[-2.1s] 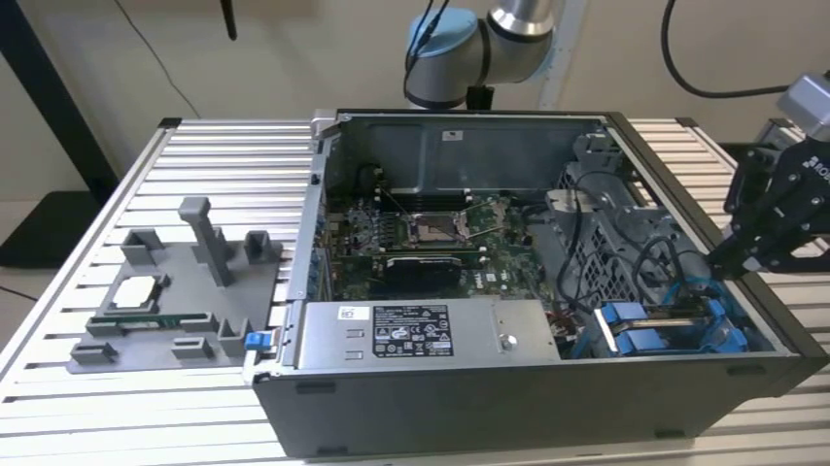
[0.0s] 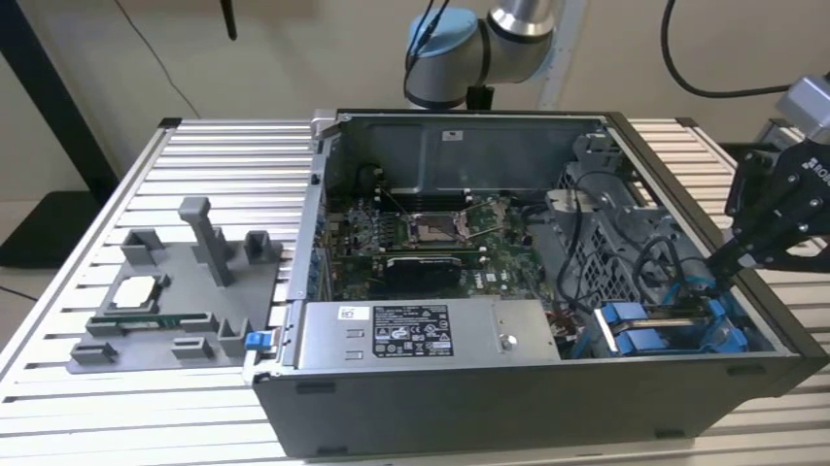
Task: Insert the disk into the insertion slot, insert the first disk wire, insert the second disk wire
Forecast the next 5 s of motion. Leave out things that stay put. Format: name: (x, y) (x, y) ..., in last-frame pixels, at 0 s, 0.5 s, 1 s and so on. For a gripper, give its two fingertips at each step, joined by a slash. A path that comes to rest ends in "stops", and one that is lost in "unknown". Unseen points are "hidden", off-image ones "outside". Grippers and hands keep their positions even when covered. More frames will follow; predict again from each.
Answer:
gripper: (718, 269)/(718, 269) (708, 222)/(761, 299) (710, 227)/(765, 305) (711, 235)/(769, 312) (709, 240)/(768, 317) (708, 242)/(767, 319) (707, 245)/(765, 322) (707, 246)/(765, 323) (723, 290)/(723, 290) stops

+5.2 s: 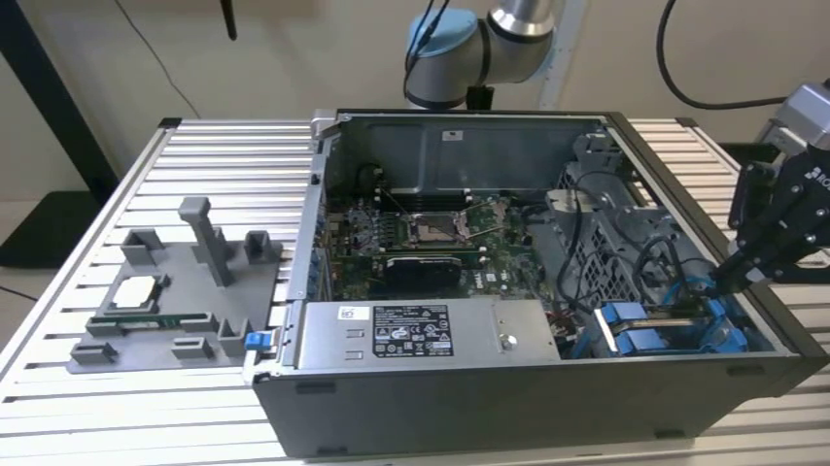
black disk cable: (680, 263) (676, 258) (673, 254) (663, 245) (654, 240) (642, 238) (629, 238) (624, 240) (625, 242) stops
gripper: (726, 284)/(726, 284) (723, 278)/(723, 278) (718, 269)/(718, 269) (711, 262)/(711, 262) (701, 258)/(701, 258) (684, 257)/(684, 257) (660, 258)/(660, 258) (652, 262)/(652, 262) (660, 265)/(660, 265) (664, 269)/(664, 269) (664, 271)/(664, 271)

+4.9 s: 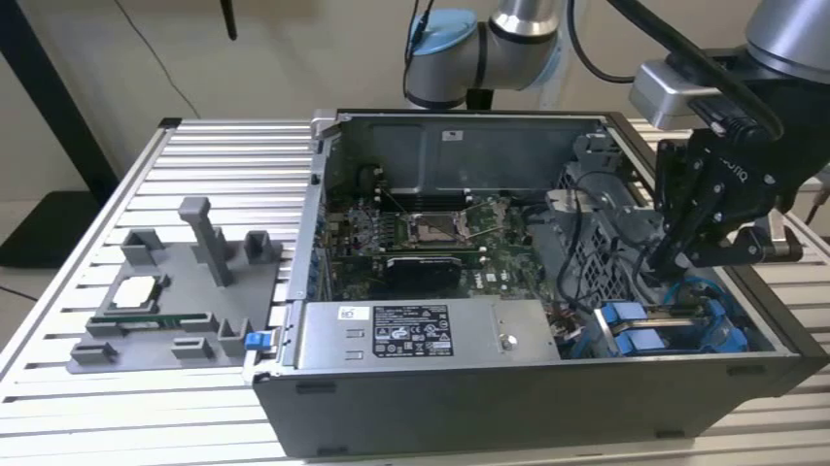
gripper: (664, 271)/(664, 271) (662, 274)/(662, 274) (658, 281)/(658, 281) (657, 285)/(657, 285) (659, 288)/(659, 288) (661, 291)/(661, 291) (663, 294)/(663, 294) stops

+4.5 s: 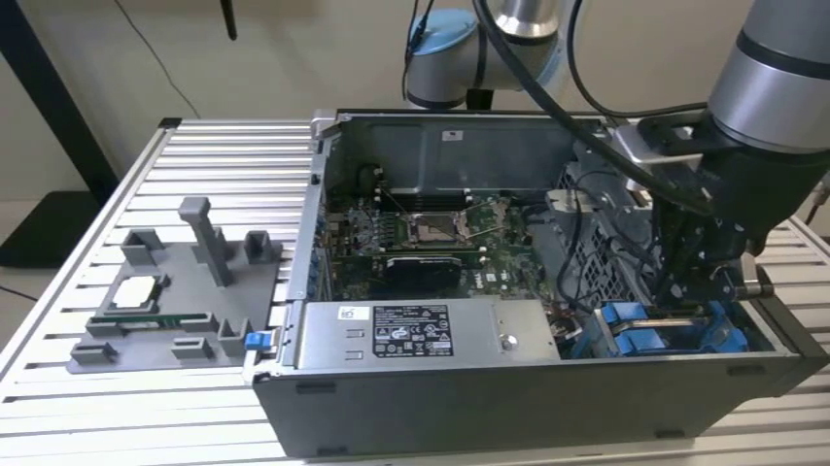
gripper: (665, 298)/(665, 298) (666, 298)/(666, 298) (666, 299)/(666, 299) (666, 299)/(666, 299) (666, 300)/(666, 300) (665, 303)/(665, 303) (651, 257)/(693, 335) (656, 248)/(700, 325) (663, 237)/(709, 315) (672, 222)/(722, 300) (679, 209)/(732, 287)

